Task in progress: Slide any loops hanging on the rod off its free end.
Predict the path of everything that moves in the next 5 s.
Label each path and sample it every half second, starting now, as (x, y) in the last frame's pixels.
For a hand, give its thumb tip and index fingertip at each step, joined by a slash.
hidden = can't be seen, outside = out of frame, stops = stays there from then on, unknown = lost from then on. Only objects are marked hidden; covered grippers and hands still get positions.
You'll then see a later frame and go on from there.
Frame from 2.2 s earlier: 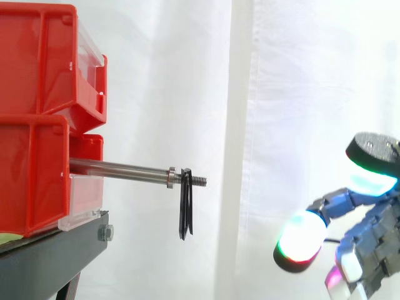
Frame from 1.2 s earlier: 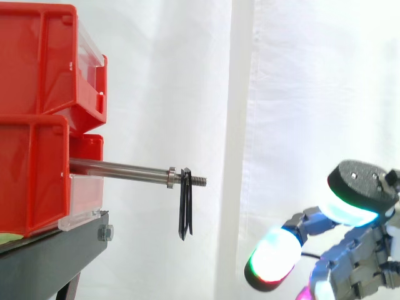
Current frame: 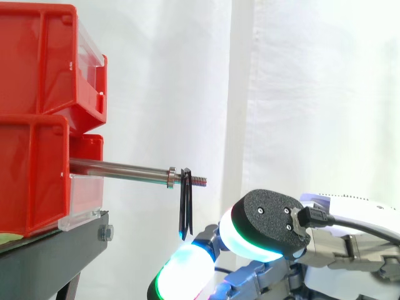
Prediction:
black rubber loop: (184, 204) (184, 204) (183, 204) (181, 203) (180, 203) (181, 202) (181, 202) (184, 201) (189, 200) (196, 202) (216, 217)
black rubber loop: (186, 204) (186, 204) (185, 204) (183, 204) (183, 204) (184, 203) (185, 203) (188, 201) (194, 200) (202, 201) (222, 215)
black rubber loop: (189, 202) (189, 202) (188, 202) (187, 202) (186, 201) (188, 201) (189, 200) (192, 199) (197, 197) (205, 199) (225, 213)
robot hand with glowing fingertips: (233, 241)/(174, 290) (226, 251)/(171, 294) (207, 234)/(152, 289) (198, 219)/(141, 279) (197, 212)/(142, 271) (199, 209)/(147, 266) (200, 207)/(152, 261) (201, 205)/(161, 252) (202, 204)/(172, 240) (206, 209)/(186, 236) (230, 228)/(211, 258)

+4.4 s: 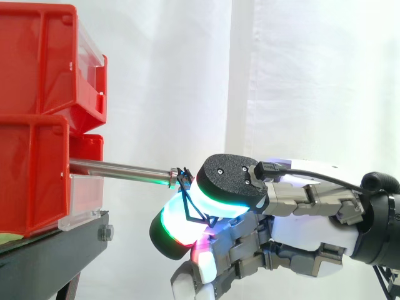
black rubber loop: (193, 199) (209, 214) (241, 228) (270, 219) (277, 223) (284, 227) (288, 227) (291, 226) (294, 220) stops
black rubber loop: (199, 198) (216, 212) (249, 226) (276, 214) (282, 220) (287, 226) (290, 226) (293, 224) (297, 219) (298, 219) (300, 222)
black rubber loop: (201, 196) (218, 210) (252, 223) (278, 211) (283, 218) (288, 224) (291, 225) (294, 223) (297, 218) (298, 220) (302, 224)
steel rod with threaded tip: (138, 174) (141, 178) (144, 186) stops
robot hand with glowing fingertips: (202, 204)/(181, 231) (223, 229)/(204, 259) (258, 226)/(239, 256) (285, 208)/(271, 242) (286, 208)/(275, 242) (287, 209)/(279, 241) (288, 211)/(281, 240) (290, 213)/(282, 238) (283, 201)/(285, 235) (290, 213)/(284, 234) (291, 212)/(286, 234)

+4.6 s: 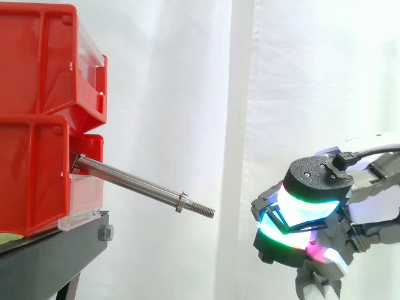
black rubber loop: (296, 220) (297, 221) (299, 222) (302, 225) (305, 228) (307, 231) (310, 237) (312, 240) (316, 236) stops
black rubber loop: (298, 220) (300, 223) (302, 226) (308, 234) (314, 241) (319, 247) (323, 249) (323, 249) (323, 242) (330, 247) (326, 246)
black rubber loop: (298, 221) (303, 225) (308, 229) (313, 237) (318, 245) (323, 252) (326, 255) (328, 259) (334, 268) (340, 281) hidden
robot hand with glowing fingertips: (292, 217)/(284, 234) (291, 211)/(286, 233) (289, 204)/(288, 233) (289, 209)/(291, 240) (289, 213)/(294, 247) (291, 217)/(298, 253) (300, 224)/(301, 254) (302, 229)/(301, 257) (296, 220)/(302, 255) (307, 234)/(302, 255) (299, 222)/(303, 254)

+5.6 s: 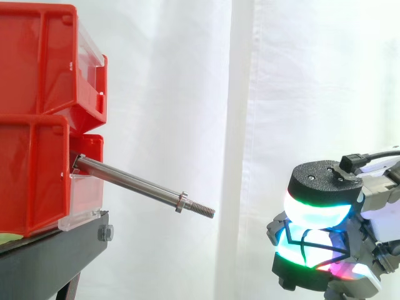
black rubber loop: (317, 238) (318, 238) (318, 232) (320, 234) (321, 230) (320, 232) (323, 236) (319, 233) (296, 200) stops
robot hand with glowing fingertips: (302, 221)/(304, 254) (299, 222)/(304, 254) (297, 220)/(305, 254) (300, 221)/(306, 254) (297, 216)/(306, 253) (294, 213)/(306, 253) (296, 219)/(308, 255) (294, 216)/(303, 251) (276, 181)/(280, 217) stops

